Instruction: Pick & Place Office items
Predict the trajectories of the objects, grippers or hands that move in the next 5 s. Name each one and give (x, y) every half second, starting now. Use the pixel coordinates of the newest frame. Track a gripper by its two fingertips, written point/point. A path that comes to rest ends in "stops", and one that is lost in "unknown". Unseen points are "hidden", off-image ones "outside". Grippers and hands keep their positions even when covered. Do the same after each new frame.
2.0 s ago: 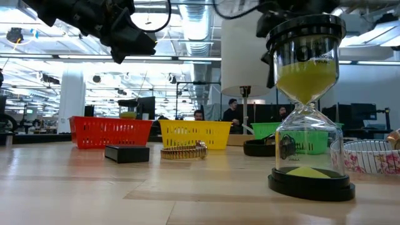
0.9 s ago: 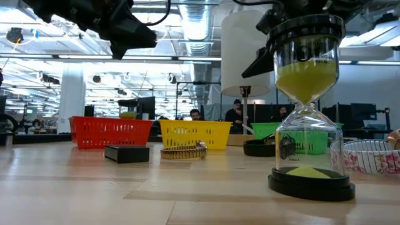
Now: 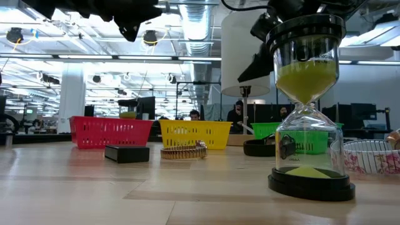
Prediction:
hourglass with yellow sand: (308, 108) (308, 108) (308, 108) (308, 108) (289, 109) (223, 110) (188, 111) stops
robot's left gripper: (162, 13)/(159, 4) (163, 15)/(159, 6) (163, 14)/(159, 6) (164, 11)/(160, 2) (164, 11)/(160, 3) (164, 11)/(160, 3) outside outside outside (235, 31)/outside (227, 49)/(204, 14)
robot's right gripper: (239, 77)/(237, 80) (248, 41)/(239, 52) outside outside (381, 87)/(381, 87) (234, 112)/(234, 112) (263, 109)/(263, 109) (277, 65)/(277, 65) (278, 72)/(278, 72) (271, 71)/(271, 71) (270, 73)/(270, 73)

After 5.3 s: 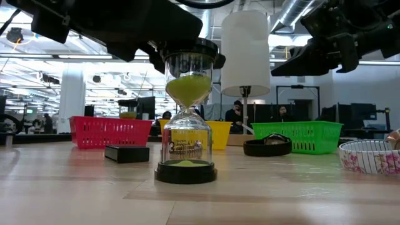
hourglass with yellow sand: (188, 111) (188, 111) (192, 105) (192, 76) (155, 57) (116, 83) (97, 112) (95, 121) stops
robot's left gripper: (223, 60)/(199, 29) (216, 74)/(192, 51) (214, 73)/(193, 53) (211, 42)/(195, 19) (164, 35)/(163, 27) (120, 72)/(122, 68) (103, 100)/(106, 98) (100, 105)/(105, 102) (108, 94)/(113, 89) (124, 39)/(121, 25) (127, 13)/outside
robot's right gripper: (270, 73)/(270, 73) (270, 73)/(270, 73) (270, 73)/(270, 73) (270, 73)/(270, 73) (270, 73)/(270, 73) (271, 74)/(271, 74) (271, 74)/(271, 74) (271, 75)/(270, 75) (272, 74)/(269, 75) (273, 77)/(271, 78) (280, 53)/(274, 58)

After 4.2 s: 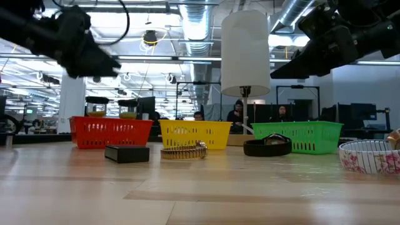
black-strap wristwatch: (267, 146) (267, 146) (267, 146) (267, 146) (258, 139) (233, 121) (209, 104) (201, 128) (201, 142) stops
robot's left gripper: (118, 74)/(121, 66) (125, 14)/outside stops
robot's right gripper: (272, 74)/(270, 76) (272, 73)/(270, 75) (258, 55)/(253, 60) (266, 125)/(266, 125) (274, 154)/(274, 150) (254, 136)/(254, 135) (204, 96)/(204, 96) (199, 128)/(200, 128) (197, 112)/(198, 112) (204, 61)/(204, 63) (237, 50)/(235, 53)

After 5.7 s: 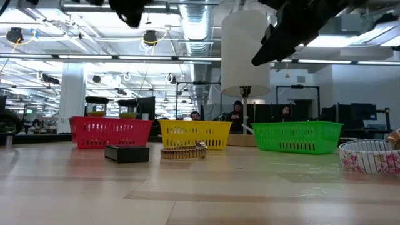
small black box: (127, 154) (127, 154) (127, 154) (125, 154) (144, 126) (163, 98) (177, 78) (185, 69) (190, 62) (196, 63) (237, 73)
robot's left gripper: outside (155, 99)/(124, 92) (146, 151)/(112, 159) (137, 156)/(116, 161) (159, 135)/(148, 135) (183, 90)/(177, 82) (186, 87)/(180, 77) (200, 68)/(195, 55) (202, 67)/(197, 53) (203, 68)/(198, 52) (206, 76)/(205, 62)
robot's right gripper: (256, 59)/(253, 63) (251, 58)/(248, 62) (247, 56)/(245, 60) (252, 57)/(243, 62) (261, 108)/(243, 96) (225, 100)/(218, 83) (200, 77)/(194, 59) (198, 77)/(192, 59) (192, 66)/(190, 57) (190, 61)/(189, 54) (242, 74)/(240, 69)

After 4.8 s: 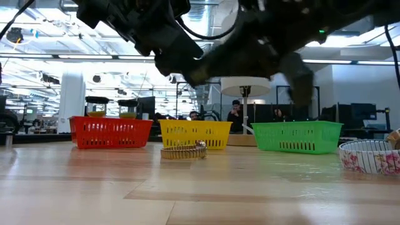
small black box: (204, 69) (286, 79) (299, 101) (301, 125) (299, 130) (298, 131) (298, 131) (297, 132) (293, 137) (289, 142) (288, 144)
robot's left gripper: (205, 73)/(201, 56) (207, 77)/(207, 65) (208, 76)/(207, 63) (208, 75)/(208, 63) (208, 75)/(208, 63) (208, 75)/(208, 63) (208, 75)/(208, 63) (207, 73)/(207, 60) (206, 75)/(204, 61) (206, 75)/(204, 61) (199, 72)/(190, 54)
robot's right gripper: (209, 72)/(207, 66) (297, 78)/(295, 76) (300, 102)/(299, 102) (304, 130)/(302, 128) (290, 114)/(286, 110) (292, 79)/(282, 80) (286, 89)/(282, 82) (286, 100)/(285, 95) (291, 116)/(289, 109) (294, 89)/(291, 85) (280, 85)/(276, 83)

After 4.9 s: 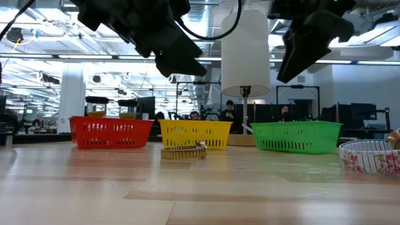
gold metal wristwatch: (184, 151) (184, 151) (182, 151) (185, 151) (185, 151) (187, 127) (192, 98) (192, 109) (191, 142) stops
robot's left gripper: (205, 72)/(200, 56) (178, 117)/(167, 114) (178, 154)/(171, 159) (183, 126)/(183, 126) (180, 150)/(173, 152) (179, 145)/(179, 145) (204, 79)/(204, 79) (200, 100)/(201, 100) (199, 101)/(201, 100) (203, 95)/(204, 92) (134, 104)/(113, 96)
robot's right gripper: (282, 82)/(279, 80) (283, 105)/(277, 100) (282, 101)/(276, 97) (283, 101)/(277, 97) (283, 101)/(277, 97) (283, 101)/(277, 97) (281, 101)/(274, 97) (270, 100)/(265, 97) (266, 100)/(262, 97) (260, 94)/(255, 94) (261, 92)/(256, 93)

